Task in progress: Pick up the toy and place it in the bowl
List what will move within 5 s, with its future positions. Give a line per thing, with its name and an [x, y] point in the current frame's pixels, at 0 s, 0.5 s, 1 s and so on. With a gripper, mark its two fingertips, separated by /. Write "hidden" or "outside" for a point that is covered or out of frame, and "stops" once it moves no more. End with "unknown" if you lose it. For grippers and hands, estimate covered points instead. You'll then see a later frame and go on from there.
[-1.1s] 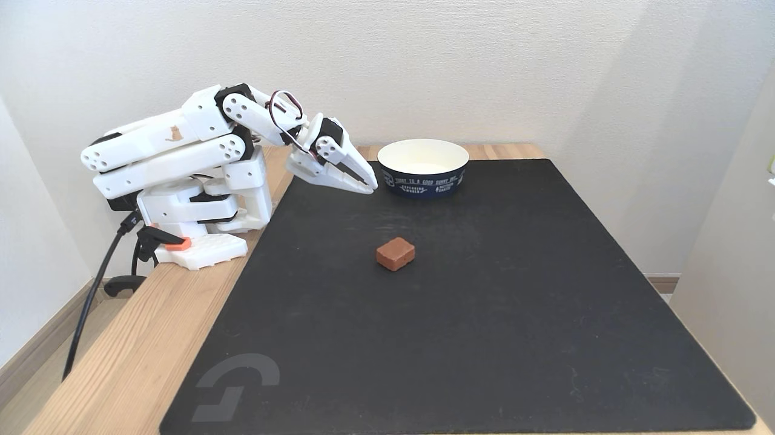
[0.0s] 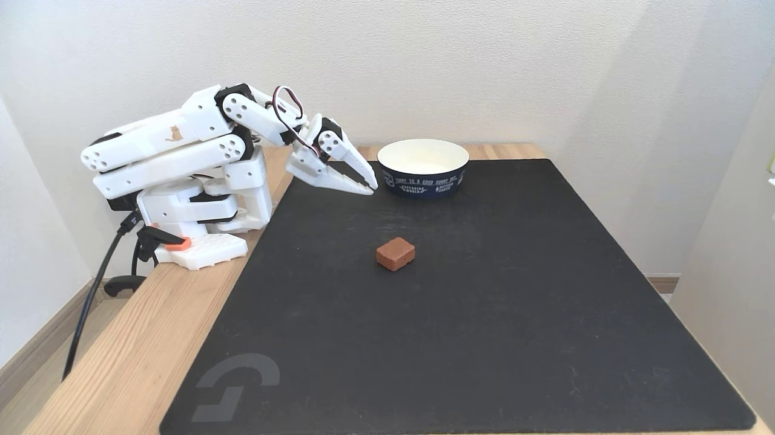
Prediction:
brown toy block: [395, 254] [395, 254] [395, 254] [395, 254] [395, 254] [395, 254] [401, 227] [418, 159] [440, 167] stops
white robot gripper: [372, 193]/[377, 187] [372, 192]/[390, 173] [372, 202]/[403, 161] [369, 205]/[415, 200] [366, 237]/[414, 254] [376, 250]/[421, 269] [386, 230]/[422, 243] [405, 167]/[434, 162] [409, 160]/[449, 132] [386, 179]/[400, 169] [373, 188]/[379, 183]

